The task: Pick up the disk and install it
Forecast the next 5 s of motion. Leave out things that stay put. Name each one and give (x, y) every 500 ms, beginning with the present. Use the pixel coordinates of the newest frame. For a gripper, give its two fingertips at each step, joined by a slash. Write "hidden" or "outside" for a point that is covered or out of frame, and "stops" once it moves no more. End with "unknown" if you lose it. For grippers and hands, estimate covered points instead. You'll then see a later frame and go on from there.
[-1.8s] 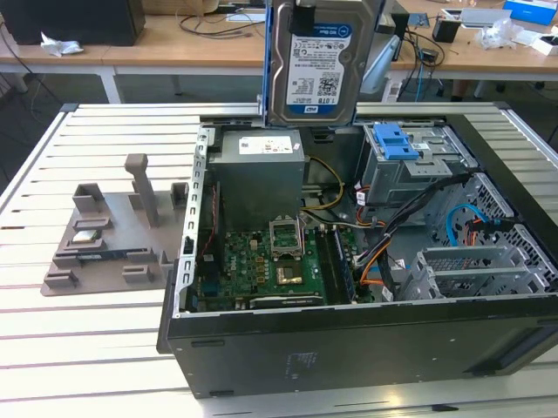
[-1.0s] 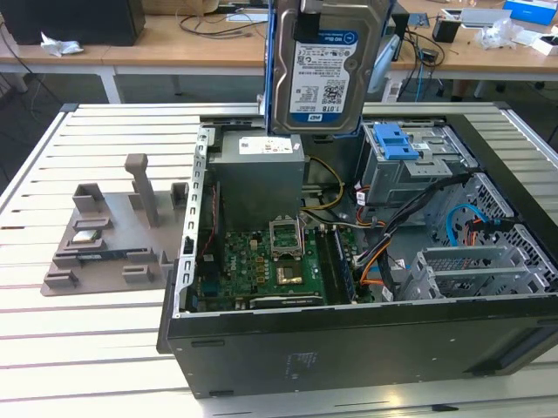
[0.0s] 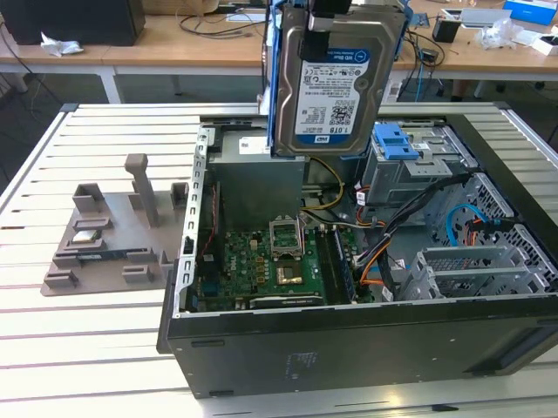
hard disk in blue caddy: (333, 79) (336, 84) (338, 89) (340, 93) (341, 97) (345, 101) (348, 106) (352, 111) (355, 111) (360, 111) (371, 111)
black robot gripper: (313, 60)/(312, 51) (315, 64)/(314, 56) (316, 69)/(315, 60) (318, 73)/(317, 64) (320, 78)/(319, 69) (323, 83)/(322, 74) (326, 88)/(325, 79) (330, 93)/(328, 83) (333, 94)/(331, 84) (338, 94)/(336, 84) (350, 94)/(348, 84)

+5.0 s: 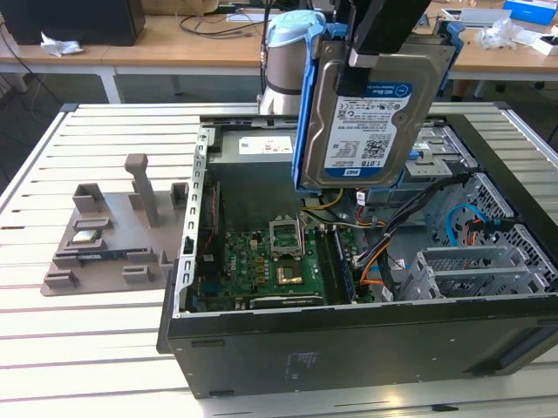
hard disk in blue caddy: (371, 111) (390, 111) (408, 111) (434, 111) (454, 112) (473, 120) (497, 136) (518, 148) (532, 157) (537, 166) (538, 173)
black robot gripper: (350, 94)/(348, 84) (373, 95)/(370, 85) (393, 95)/(390, 86) (422, 96)/(418, 86) (444, 97)/(440, 87) (467, 106)/(463, 97) (498, 123)/(493, 113) (524, 136)/(518, 126) (540, 147)/(534, 138) (543, 157)/(537, 148) (543, 166)/(537, 157)

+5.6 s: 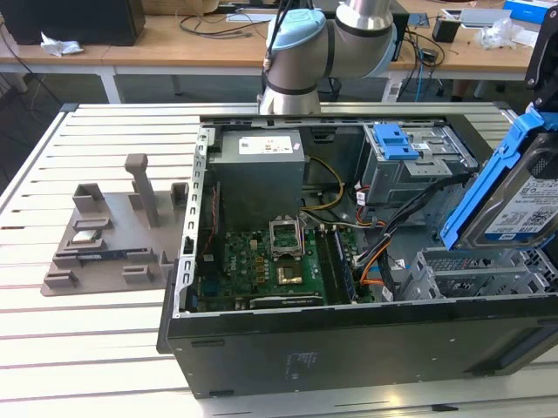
hard disk in blue caddy: (540, 183) (540, 183) (525, 192) (515, 198) (508, 203) (499, 214) (493, 221) (488, 226) (477, 249) (462, 277) (462, 277)
black robot gripper: (543, 178)/(537, 168) (543, 178)/(537, 168) (532, 187)/(526, 177) (524, 194)/(518, 184) (517, 199)/(512, 189) (507, 211)/(502, 201) (502, 219)/(497, 209) (499, 223)/(493, 213) (497, 226)/(488, 207) (496, 226)/(483, 199) (493, 214)/(487, 206)

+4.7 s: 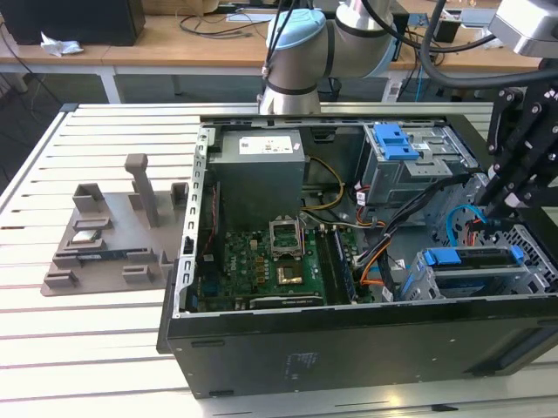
black robot gripper: (494, 217)/(484, 204) (493, 212)/(488, 207) (499, 212)/(494, 207) (510, 212)/(503, 206) (520, 214)/(509, 203) (530, 216)/(516, 200) (541, 218)/(522, 197) (545, 220)/(524, 196) (541, 222)/(521, 198) (537, 224)/(517, 201) (533, 226)/(513, 203)

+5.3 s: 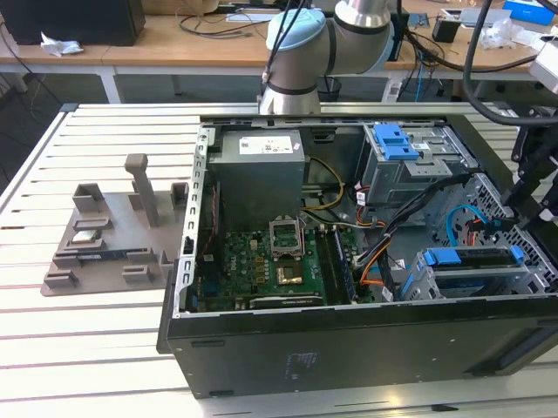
black robot gripper: (530, 227)/(511, 205) (524, 229)/(508, 210) (518, 230)/(505, 216) (511, 232)/(501, 222) (506, 234)/(499, 227) (504, 237)/(496, 230) (501, 240)/(493, 233) (499, 243)/(491, 236) (497, 247)/(489, 240) stops

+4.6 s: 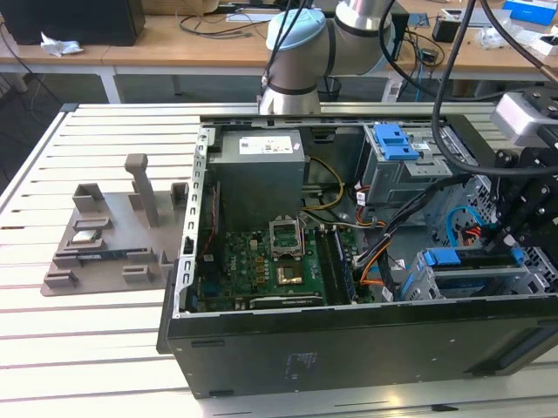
black robot gripper: (494, 252)/(487, 244) (497, 247)/(489, 239) (499, 242)/(492, 235) (503, 238)/(496, 231) (506, 233)/(499, 226) (510, 229)/(502, 222) (513, 224)/(506, 217) (515, 221)/(507, 214) (509, 226)/(501, 219) (503, 231)/(496, 224) (497, 236)/(490, 229)

